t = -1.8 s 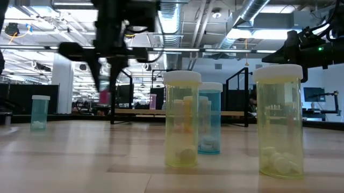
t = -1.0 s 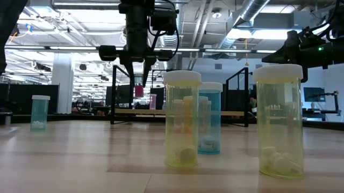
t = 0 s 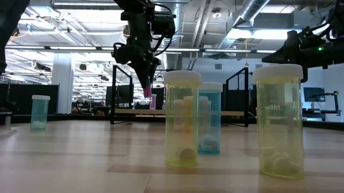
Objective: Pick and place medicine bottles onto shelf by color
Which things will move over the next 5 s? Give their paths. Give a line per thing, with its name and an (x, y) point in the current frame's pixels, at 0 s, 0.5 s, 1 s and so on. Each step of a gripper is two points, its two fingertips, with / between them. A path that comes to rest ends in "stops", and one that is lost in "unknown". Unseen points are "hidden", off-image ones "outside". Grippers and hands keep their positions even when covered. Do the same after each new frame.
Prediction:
clear bottle with pink liquid: (146, 85) (145, 85) (147, 80) (153, 88) (156, 92) (155, 97) (154, 99) stops
robot's left gripper: (145, 89)/(148, 89) (146, 89)/(150, 89) (145, 84)/(150, 83) (150, 92)/(156, 92) (152, 94)/(158, 95) (152, 99)/(157, 100) (151, 102)/(156, 103) (150, 103)/(156, 103) (148, 104)/(158, 105) (146, 95)/(161, 96) (153, 82)/(168, 82)

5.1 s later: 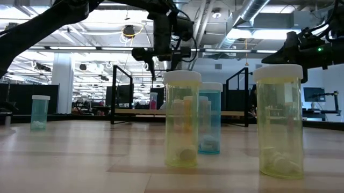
robot's left gripper: (155, 80)/(171, 80) (162, 76)/(179, 74) (163, 56)/(184, 53) (109, 48)/(123, 48) (41, 69)/(60, 71) (20, 91)/(67, 93) (16, 103)/(66, 106) (9, 115)/(62, 119) (18, 117)/(59, 120) (30, 111)/(55, 112) (28, 108)/(55, 109)

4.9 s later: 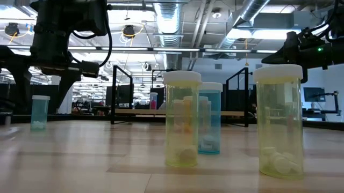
teal pill bottle: (40, 113) (40, 113) (56, 106) (76, 96) (97, 92) (117, 91) (138, 89) (142, 89) (143, 90) (142, 92) (142, 94)
robot's left gripper: (27, 108)/(56, 109) (32, 108)/(51, 109) (36, 105)/(51, 106) (61, 91)/(74, 92) (111, 85)/(122, 86) (139, 85)/(149, 84) (138, 86)/(146, 86) (138, 87)/(141, 87) (141, 86)/(143, 88) (140, 89)/(140, 90) (140, 89)/(140, 90)

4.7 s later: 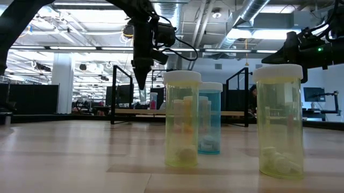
teal pill bottle: (142, 93) (141, 94) (140, 95) (139, 95) (138, 96) (138, 98) (138, 100) stops
robot's left gripper: (141, 89)/(141, 90) (140, 90)/(139, 91) (136, 91)/(136, 92) (138, 92)/(137, 92) (138, 92)/(137, 93) (137, 93)/(136, 93) (137, 99)/(137, 100) (138, 99)/(137, 100) (136, 98)/(136, 100) (138, 86)/(138, 88) (149, 70)/(154, 69)

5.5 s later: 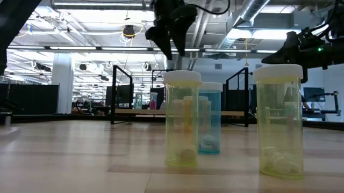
pale pill bottle with white cap: (182, 114) (182, 114) (182, 114) (182, 114) (182, 114) (181, 114) (179, 113) (170, 104) (170, 93) stops
robot's left gripper: (171, 60)/(182, 57) (173, 84)/(193, 82) (175, 97)/(197, 96) (175, 107)/(197, 107) (175, 112)/(197, 112) (180, 112)/(190, 112) (174, 112)/(183, 112) (166, 100)/(172, 100) (168, 85)/(172, 85) (169, 87)/(171, 88) (167, 90)/(168, 91)

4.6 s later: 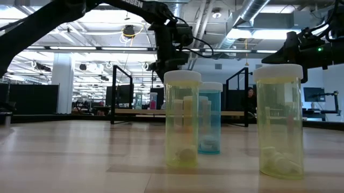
pale pill bottle with white cap: (169, 93) (168, 94) (168, 94) (167, 99) (166, 101) stops
robot's left gripper: (168, 89)/(170, 89) (167, 90)/(169, 91) (168, 90)/(170, 90) (167, 96)/(168, 96) (164, 99)/(166, 99) (164, 99)/(167, 99) (165, 98)/(167, 99) (166, 96)/(169, 96) (169, 82)/(173, 82) (179, 68)/(183, 68) (175, 55)/(183, 52)

